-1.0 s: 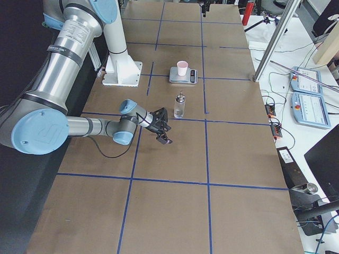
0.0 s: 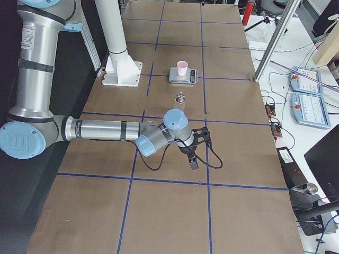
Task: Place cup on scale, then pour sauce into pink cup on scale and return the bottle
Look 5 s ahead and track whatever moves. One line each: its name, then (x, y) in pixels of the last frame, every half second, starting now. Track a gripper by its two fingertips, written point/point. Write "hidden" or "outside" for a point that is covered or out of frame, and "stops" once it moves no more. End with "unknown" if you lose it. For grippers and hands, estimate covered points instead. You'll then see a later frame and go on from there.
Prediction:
robot's left gripper: (206, 2)/(202, 6) (201, 2)/(198, 6) outside/(197, 4) outside outside stops
robot's right gripper: (193, 151)/(197, 167) (191, 154)/(195, 171) (183, 155)/(186, 173) (183, 154)/(187, 172) (183, 153)/(187, 171) (188, 152)/(192, 169) (187, 153)/(191, 170) (186, 151)/(189, 169) (184, 151)/(187, 169) stops

